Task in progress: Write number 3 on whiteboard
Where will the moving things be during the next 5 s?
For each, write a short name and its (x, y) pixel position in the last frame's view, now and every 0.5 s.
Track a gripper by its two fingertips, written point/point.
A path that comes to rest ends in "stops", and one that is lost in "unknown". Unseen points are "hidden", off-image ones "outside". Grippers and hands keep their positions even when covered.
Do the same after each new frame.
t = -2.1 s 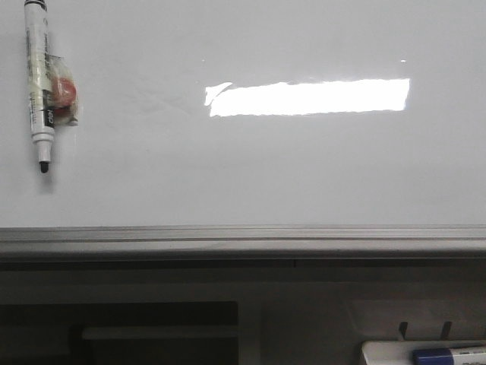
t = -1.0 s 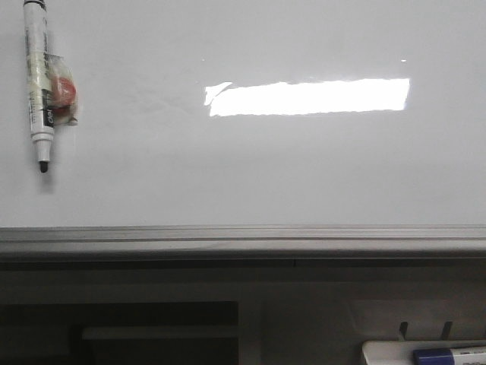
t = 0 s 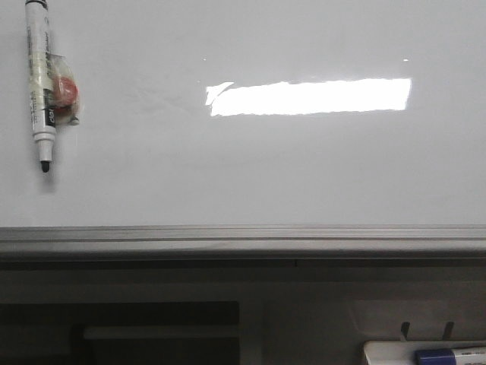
black whiteboard marker with taped red magnet: (42, 85) (42, 85) (42, 85) (44, 84) (46, 84) (45, 83) (45, 86) (56, 86) (77, 81) (93, 89) (98, 128)
left gripper: outside outside outside outside (24, 103)/(0, 116) (60, 108)/(22, 119) (86, 109)/(39, 123) (89, 115)/(50, 125) (92, 131)/(67, 129) (86, 157)/(73, 141) (62, 200)/(55, 168)

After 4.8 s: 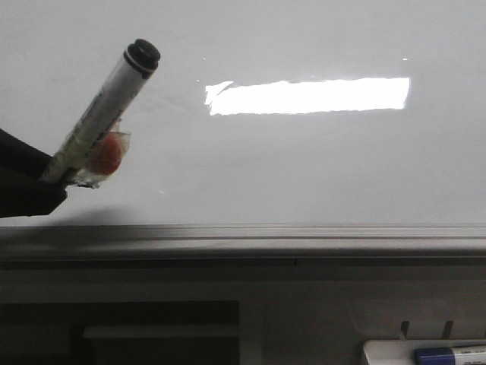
black whiteboard marker with taped red magnet: (96, 124) (102, 133) (100, 130) (99, 132) (95, 130) (194, 33) (209, 13) (247, 16) (230, 65) (272, 90) (215, 126)
left gripper: (61, 200)/(52, 169) (65, 199)/(58, 166) (70, 195)/(62, 159) (71, 196)/(62, 161) (64, 194)/(44, 127) outside outside outside outside outside outside
right gripper: outside (214, 120)/(226, 126) (94, 135)/(123, 132) (75, 137)/(104, 139) (73, 134)/(101, 137) (198, 16)/(216, 19) (216, 0)/(231, 0) (254, 0)/(269, 1) (235, 46)/(251, 47) (276, 71)/(294, 71) (216, 112)/(234, 112)

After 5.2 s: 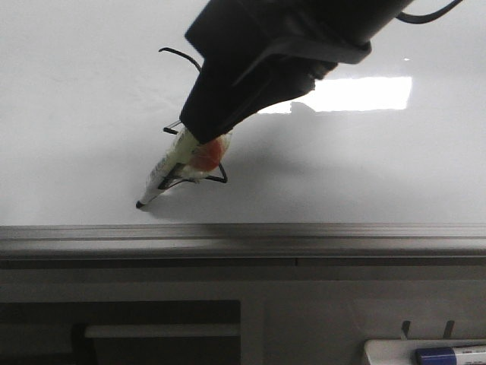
black whiteboard marker with taped red magnet: (193, 140) (237, 51) (188, 59) (163, 72) (160, 76) (143, 66) (61, 74) (45, 103) stops
left gripper: outside (0, 141)/(10, 44) (117, 150)/(100, 78) (143, 145)/(122, 103) (143, 145)/(121, 108) (130, 137)/(109, 107) (78, 127)/(54, 123) (66, 150)/(38, 152) (69, 142)/(34, 154) (74, 129)/(30, 154) outside
right gripper: (192, 128)/(210, 128) (260, 21)/(281, 22) (197, 32)/(219, 33) (166, 44)/(190, 47) (163, 48)/(187, 51) (125, 19)/(213, 0) outside outside outside outside outside

